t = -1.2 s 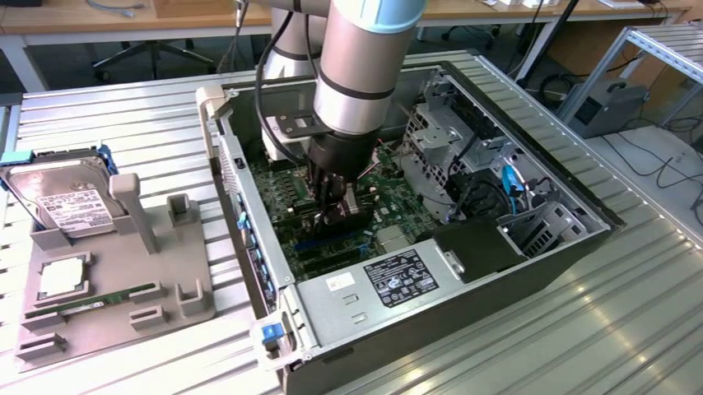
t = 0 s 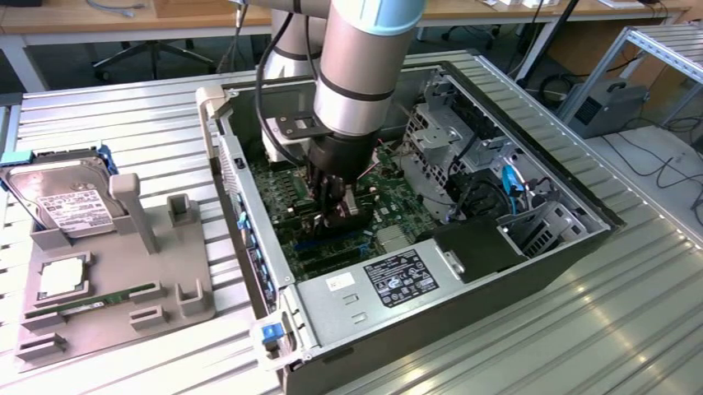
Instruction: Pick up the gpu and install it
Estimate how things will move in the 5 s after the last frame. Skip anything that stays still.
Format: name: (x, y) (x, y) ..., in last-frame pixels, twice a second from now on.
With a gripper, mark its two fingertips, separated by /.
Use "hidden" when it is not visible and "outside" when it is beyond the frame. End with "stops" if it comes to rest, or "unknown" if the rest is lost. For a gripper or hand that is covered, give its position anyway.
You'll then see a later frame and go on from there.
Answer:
gripper: (320, 217)/(326, 230) (320, 216)/(326, 229) (320, 209)/(327, 222) (321, 204)/(326, 215) (324, 205)/(325, 207) (334, 203)/(334, 204) (344, 200)/(344, 201) (346, 200)/(346, 200) (346, 200)/(346, 200) (346, 198)/(346, 199) (340, 194)/(340, 194)

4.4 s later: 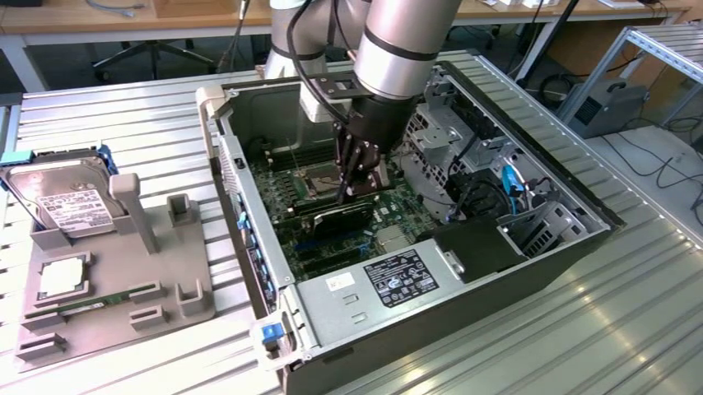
gripper: (346, 199)/(346, 199) (341, 192)/(341, 193) (336, 199)/(336, 199) (323, 204)/(323, 205) (318, 207)/(319, 207) (318, 210)/(318, 210) (315, 212)/(315, 213) stops

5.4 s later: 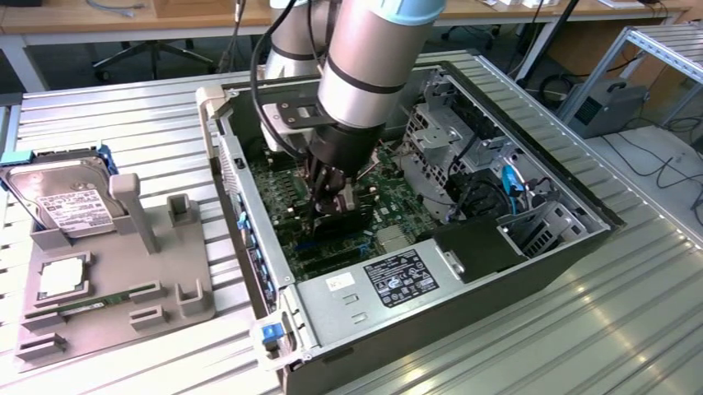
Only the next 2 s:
gripper: (316, 212)/(316, 212) (320, 209)/(320, 210) (328, 207)/(329, 207) (337, 205)/(338, 205) (344, 203)/(344, 203)

